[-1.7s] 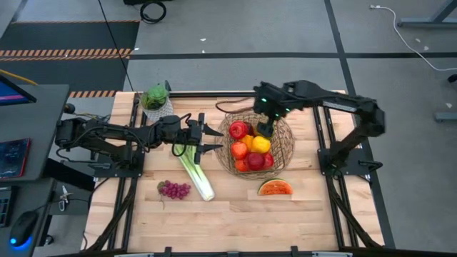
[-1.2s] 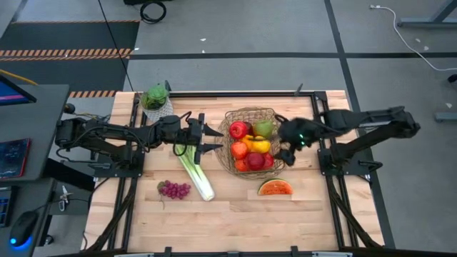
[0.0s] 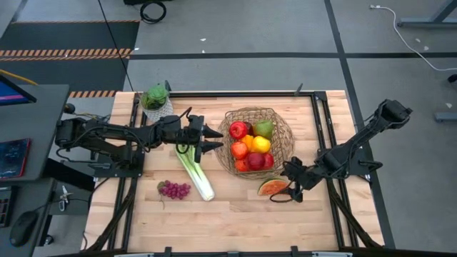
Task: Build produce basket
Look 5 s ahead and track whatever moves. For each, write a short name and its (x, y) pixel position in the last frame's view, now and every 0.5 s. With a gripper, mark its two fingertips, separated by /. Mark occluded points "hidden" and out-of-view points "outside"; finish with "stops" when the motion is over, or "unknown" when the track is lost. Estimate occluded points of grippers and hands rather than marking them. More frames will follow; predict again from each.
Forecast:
watermelon slice: (275, 188) (274, 190) (273, 191) (271, 195) (266, 201) (265, 204) (266, 203) (268, 202) (269, 201) (271, 197) (270, 177)
robot's right gripper: (280, 192)/(281, 176) (279, 198)/(279, 183) (279, 197)/(280, 184) (276, 199)/(278, 185) (266, 212)/(267, 194) (265, 213)/(266, 195) (265, 213)/(266, 195) (266, 211)/(267, 196) (271, 211)/(272, 196) (273, 206)/(275, 194) (267, 184)/(270, 178)

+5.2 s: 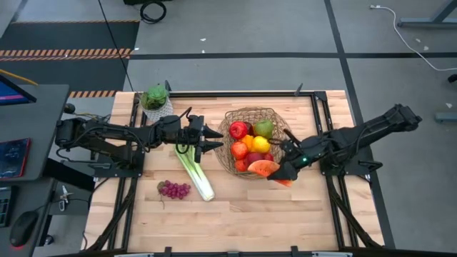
watermelon slice: (269, 171) (267, 165) (268, 151) (265, 147) (260, 140) (255, 134) (255, 133) (256, 135) (256, 137) (256, 141) (256, 143)
robot's right gripper: (268, 179)/(269, 173) (266, 173)/(267, 166) (268, 162)/(272, 150) (266, 153)/(271, 138) (262, 145)/(266, 129) (256, 140)/(258, 124) (258, 137)/(258, 122) (261, 137)/(259, 125) (261, 142)/(259, 129) (260, 147)/(257, 134) (260, 148)/(257, 135)

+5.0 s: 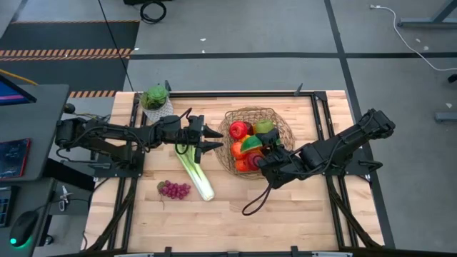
watermelon slice: (256, 143) (256, 146) (257, 138) (256, 132) (253, 135) (248, 132) (244, 115) (246, 115) (253, 127) (259, 139) (270, 148)
robot's right gripper: (260, 148)/(257, 135) (261, 151)/(258, 136) (260, 146)/(262, 130) (261, 140)/(270, 129) (252, 142)/(260, 133) (244, 136)/(254, 141) (239, 109)/(245, 126) (238, 103)/(241, 121) (239, 123)/(248, 127) (264, 160)/(256, 146) (275, 154)/(269, 139)

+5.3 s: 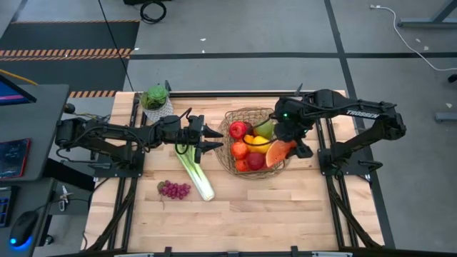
watermelon slice: (279, 151) (271, 147) (271, 145) (270, 143) (268, 142) (264, 145) (263, 148) (265, 151) (266, 154) (268, 152) (270, 150)
robot's left gripper: (224, 136)/(224, 144) (224, 136)/(223, 145) (223, 138)/(223, 146) (223, 138)/(223, 146) (223, 138)/(223, 146) (223, 138)/(223, 146) (223, 138)/(223, 146) (223, 138)/(223, 146) (223, 138)/(223, 146) (223, 138)/(223, 146) (220, 144)/(219, 152)
robot's right gripper: (286, 158)/(278, 144) (277, 156)/(273, 141) (249, 148)/(246, 133) (258, 158)/(251, 142) (266, 152)/(264, 136) (259, 152)/(260, 137) (259, 155)/(260, 140) (260, 157)/(259, 143) (260, 157)/(260, 140) (260, 152)/(262, 133) (267, 144)/(269, 124)

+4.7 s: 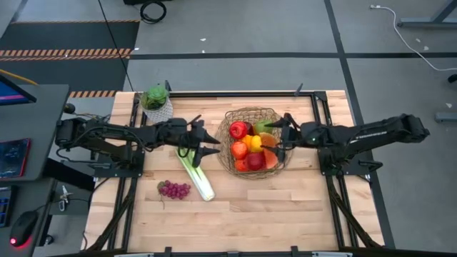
celery bunch: (194, 168) (194, 168) (194, 168) (194, 168) (197, 162) (199, 154) (211, 151) (221, 148) (222, 151) (226, 145) (234, 141)
robot's left gripper: (221, 143)/(221, 151) (214, 148)/(214, 156) (201, 163)/(198, 174) (199, 170)/(193, 178) (197, 171)/(195, 173) (198, 157)/(198, 158) (207, 147)/(207, 149) (217, 149)/(217, 151) (218, 154)/(218, 155) (221, 151)/(220, 151) (228, 151)/(227, 150)
robot's right gripper: (261, 145)/(264, 126) (273, 144)/(274, 124) (280, 148)/(280, 128) (282, 146)/(282, 126) (282, 146)/(282, 126) (290, 130)/(293, 109) (285, 131)/(288, 112) (275, 137)/(279, 118) (274, 137)/(278, 118) (274, 138)/(278, 120) (272, 146)/(274, 127)

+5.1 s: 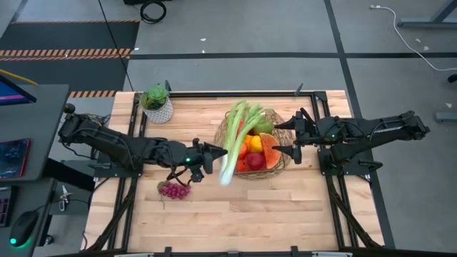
celery bunch: (235, 140) (238, 127) (237, 109) (238, 110) (241, 117) (249, 119) (253, 121) stops
robot's left gripper: (228, 151)/(227, 150) (231, 137)/(231, 138) (236, 111)/(236, 113) (238, 114)/(238, 116) (244, 116)/(244, 118) (252, 120)/(252, 123) (257, 124)/(255, 130) (259, 121)/(256, 131) (249, 130)/(247, 140) (240, 128)/(239, 137) (219, 138)/(220, 144)
robot's right gripper: (272, 147)/(274, 128) (273, 147)/(275, 128) (278, 143)/(280, 124) (279, 146)/(280, 127) (279, 146)/(280, 127) (279, 147)/(279, 127) (280, 151)/(278, 131) (280, 151)/(278, 131) (281, 151)/(279, 130) (264, 138)/(269, 119) (258, 131)/(264, 113)

